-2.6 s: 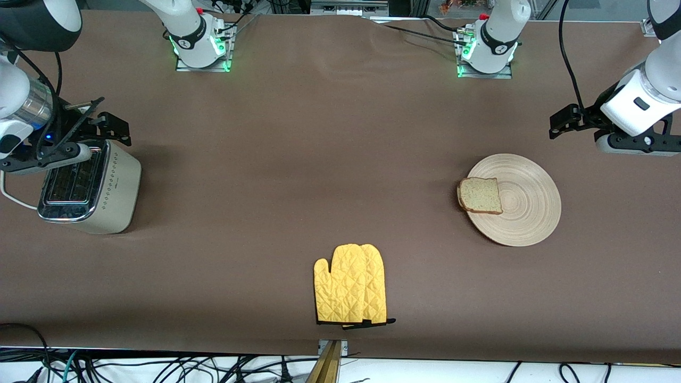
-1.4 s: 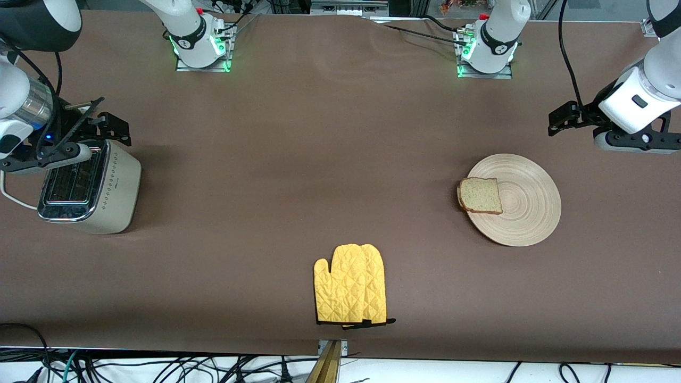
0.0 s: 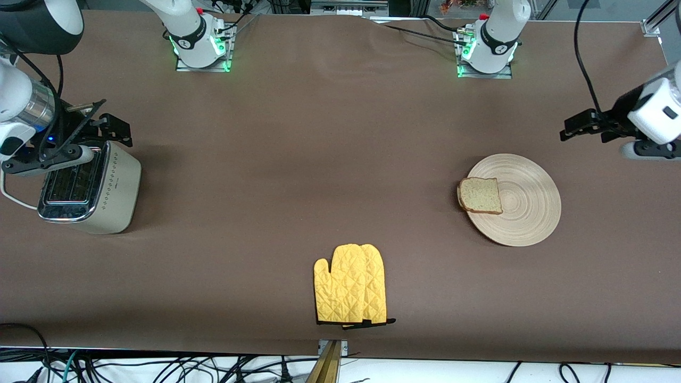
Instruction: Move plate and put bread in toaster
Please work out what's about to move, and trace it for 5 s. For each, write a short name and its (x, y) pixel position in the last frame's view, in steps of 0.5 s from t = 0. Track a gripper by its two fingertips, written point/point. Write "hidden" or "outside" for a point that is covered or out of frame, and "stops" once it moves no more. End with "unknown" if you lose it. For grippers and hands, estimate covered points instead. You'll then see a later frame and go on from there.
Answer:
round wooden plate: (514, 200) (514, 200) (514, 200) (514, 200) (514, 200) (513, 200) (508, 198) (479, 197) (433, 199) (377, 198) (350, 190)
slice of bread: (480, 196) (480, 196) (480, 196) (480, 196) (480, 196) (478, 196) (473, 195) (445, 193) (398, 193) (344, 193) (317, 185)
robot's left gripper: (564, 137)/(601, 138) (595, 152)/(620, 158) (587, 166)/(597, 172) (560, 186)/(566, 193) (548, 194)/(553, 202) (540, 200)/(541, 202) (539, 198)/(539, 198) (522, 196)/(521, 197) (465, 206)/(466, 206) (409, 202)/(410, 203) (381, 193)/(381, 194)

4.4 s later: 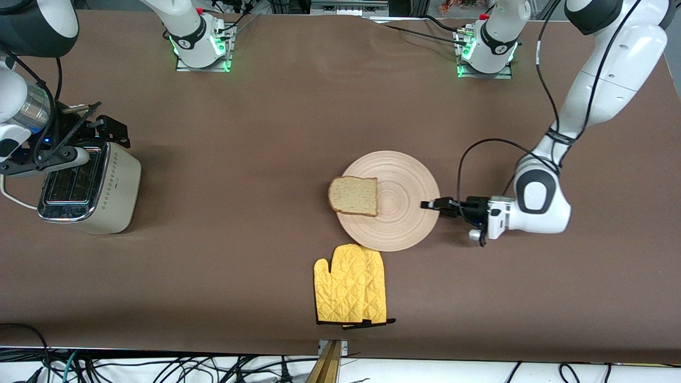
round wooden plate: (387, 201) (351, 191) stops
slice of bread: (353, 196) (318, 185) stops
robot's left gripper: (422, 204)/(422, 205) (385, 195)/(386, 195) (382, 193)/(383, 194) (384, 192)/(388, 198) (409, 193)/(417, 203) (465, 187)/(482, 203) (526, 178)/(554, 196) (561, 152)/(604, 164) (567, 139)/(608, 146) (561, 135)/(603, 141) (560, 133)/(601, 139)
robot's right gripper: (88, 154)/(127, 146) (88, 154)/(128, 146) (88, 155)/(128, 146) (94, 156)/(133, 147) (141, 162)/(176, 158) (214, 172)/(245, 172) (266, 173)/(294, 177) (282, 180)/(308, 185) (291, 181)/(311, 186) (295, 184)/(307, 186) (300, 186)/(302, 186)

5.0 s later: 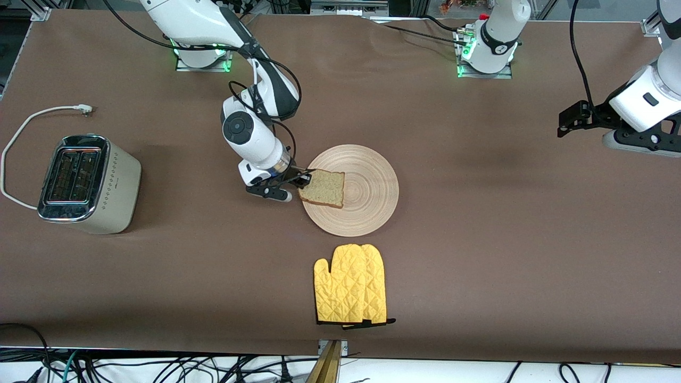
slice of bread: (322, 188) (303, 185) (245, 177) (120, 167) (61, 163) (55, 168) (59, 176) (64, 180) hidden hidden (71, 179)
robot's right gripper: (300, 186)/(302, 186) (294, 183)/(295, 183) (225, 177)/(226, 177) (90, 173)/(92, 173) (13, 160)/(15, 160) (22, 171)/(25, 171) (20, 175)/(22, 175) (37, 187)/(39, 187) (48, 191)/(50, 191) (44, 193)/(46, 193) (44, 195)/(46, 196)

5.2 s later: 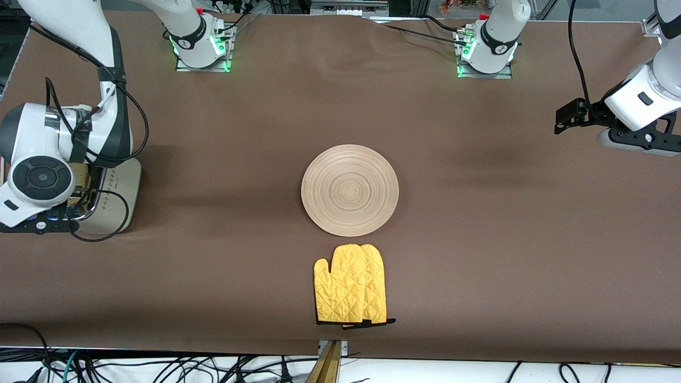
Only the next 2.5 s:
robot's right gripper: (45, 193)/(48, 193) (61, 183)/(63, 184) (60, 177)/(79, 180) (74, 164)/(116, 170) (113, 144)/(151, 143) (108, 142)/(146, 137)

